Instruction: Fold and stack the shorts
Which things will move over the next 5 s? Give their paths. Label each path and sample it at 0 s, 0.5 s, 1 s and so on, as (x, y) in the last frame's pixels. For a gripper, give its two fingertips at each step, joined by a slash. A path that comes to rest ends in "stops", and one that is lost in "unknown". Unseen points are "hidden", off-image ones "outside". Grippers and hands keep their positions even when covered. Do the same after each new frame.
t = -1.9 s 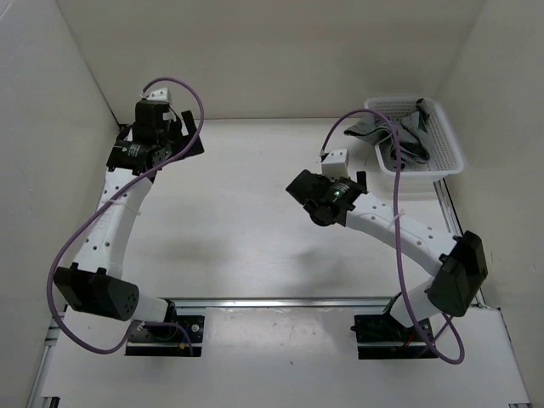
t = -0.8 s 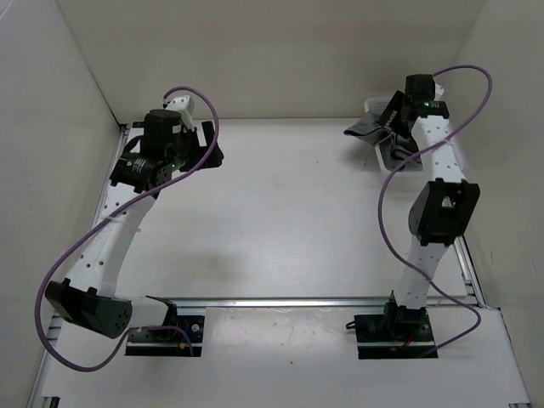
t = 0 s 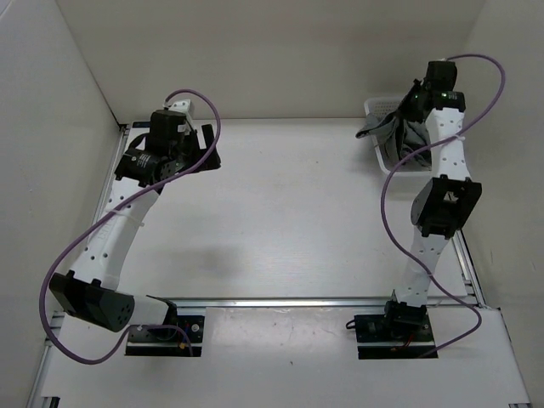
grey shorts: (402, 135) (305, 169) (261, 196) (255, 205) (256, 204) (246, 173) (241, 147) (253, 171) (254, 174) (263, 185) (274, 199)
robot's left gripper: (189, 163)/(219, 159) (148, 152)/(176, 137) (156, 172)/(161, 168) (192, 263)/(212, 244) (194, 242)/(209, 227) (187, 193)/(188, 193) (197, 152)/(206, 145) (190, 184)/(203, 176) (153, 199)/(170, 181) (152, 200)/(170, 182) (172, 225)/(190, 208)
robot's right gripper: (397, 113)/(397, 113) (319, 54)/(319, 54) (293, 193)/(297, 193) (242, 248)/(267, 238) (229, 254)/(251, 242) (259, 215)/(259, 215) (306, 111)/(328, 108) (339, 180)/(356, 184) (229, 234)/(250, 223) (257, 239)/(257, 239) (308, 265)/(336, 259)

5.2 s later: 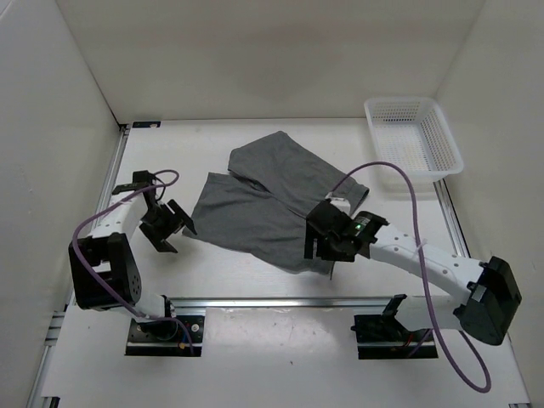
grey shorts: (277, 204) (277, 204) (277, 204) (272, 182) (269, 177) (273, 201) stops
robot's left gripper: (177, 250)/(195, 233) (191, 232)/(191, 231) (190, 227)/(190, 227) (177, 197)/(177, 197) (174, 235)/(183, 225) (179, 181)/(179, 181) (204, 187)/(220, 179) (219, 176)/(219, 176) (188, 167)/(206, 160) (198, 180)/(213, 172) (212, 169)/(212, 169)
robot's right gripper: (308, 254)/(334, 257) (317, 255)/(334, 276) (319, 262)/(323, 275) (320, 201)/(320, 201) (332, 230)/(337, 235) (334, 201)/(337, 202) (336, 180)/(346, 185) (329, 188)/(348, 194) (333, 193)/(333, 193) stops

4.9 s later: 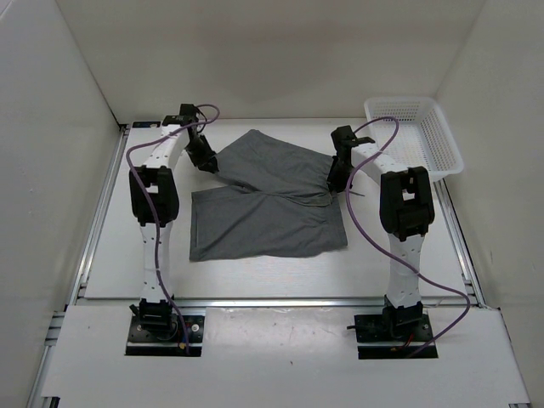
grey shorts: (269, 200) (266, 198) (268, 200) (269, 201) (269, 200) (271, 198) (276, 201) (279, 205) (277, 188) stops
robot's left gripper: (214, 172)/(217, 170) (188, 160)/(208, 152) (179, 209)/(198, 200) (179, 267)/(196, 253) (187, 242)/(195, 236) (192, 237)/(193, 237) (187, 231)/(187, 231) (186, 220)/(186, 220) (202, 146)/(208, 142) (191, 189)/(213, 179) (204, 216)/(225, 202)
robot's right gripper: (333, 193)/(333, 193) (331, 194)/(331, 194) (332, 193)/(356, 201) (340, 243)/(362, 253) (327, 254)/(346, 269) (331, 249)/(331, 249) (347, 247)/(347, 247) (359, 251)/(359, 251) (350, 185)/(357, 189) (353, 201)/(376, 214) (338, 211)/(358, 230)

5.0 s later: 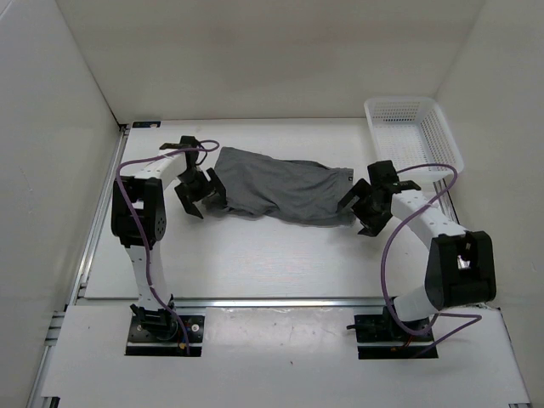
grey shorts: (277, 188) (279, 187) (275, 194) (271, 202) (271, 202) (273, 202) (269, 186) (268, 200) (266, 212) stops
robot's left gripper: (204, 217)/(225, 203) (214, 210)/(222, 204) (202, 151)/(202, 151) (173, 217)/(195, 203) (184, 239)/(207, 224) (199, 240)/(211, 232) (199, 204)/(199, 204) (188, 231)/(189, 230) (170, 218)/(181, 210) (191, 183)/(207, 175) (201, 194)/(201, 194)
robot's right gripper: (339, 211)/(359, 231) (340, 215)/(342, 217) (337, 161)/(338, 162) (337, 210)/(355, 222) (346, 209)/(364, 222) (337, 214)/(357, 229) (342, 207)/(342, 207) (343, 223)/(347, 226) (341, 214)/(364, 229) (342, 215)/(366, 230) (345, 215)/(368, 230)

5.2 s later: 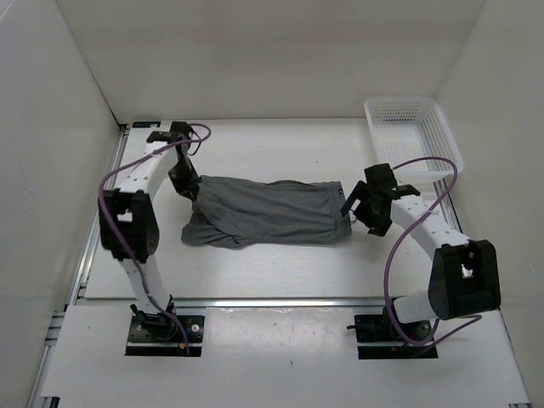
robot's left gripper: (194, 200)/(194, 200) (174, 241)/(187, 234) (184, 217)/(202, 209) (197, 220)/(197, 220) (180, 218)/(206, 209) (194, 220)/(194, 220) (190, 220)/(190, 220) (186, 259)/(207, 250) (176, 226)/(201, 213) (184, 234)/(205, 222) (186, 235)/(207, 223)
robot's right gripper: (345, 215)/(369, 230) (347, 215)/(371, 230) (346, 215)/(370, 229) (345, 228)/(349, 230) (346, 223)/(346, 223) (346, 223)/(346, 223) (349, 219)/(349, 219) (346, 223)/(368, 235) (343, 216)/(368, 229) (342, 222)/(362, 233) (346, 229)/(346, 229)

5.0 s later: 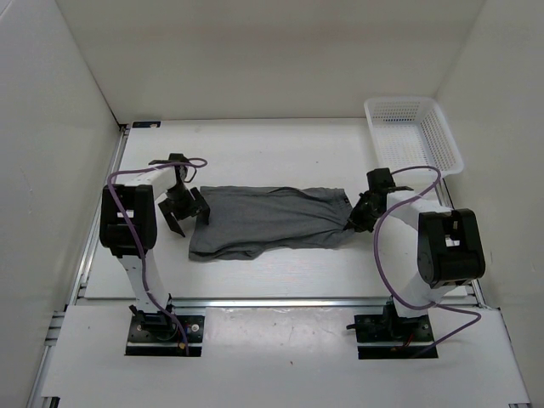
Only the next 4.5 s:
grey shorts: (269, 221) (273, 219) (272, 218) (262, 219) (259, 217) (272, 217) (288, 218) (277, 219) (265, 219) (265, 217)
robot's left gripper: (186, 235)/(207, 223) (201, 233)/(223, 224) (213, 233)/(235, 224) (197, 229)/(218, 220) (184, 218)/(204, 208) (184, 218)/(205, 208) (212, 223)/(222, 218) (221, 226)/(229, 223) (217, 227)/(230, 221) (198, 199)/(217, 192)
robot's right gripper: (346, 229)/(346, 229) (357, 209)/(357, 209) (315, 184)/(315, 184) (300, 190)/(300, 190) (307, 192)/(307, 192) (353, 201)/(353, 201) (365, 195)/(365, 195) (322, 178)/(322, 178) (236, 200)/(260, 190) (306, 204)/(331, 205)

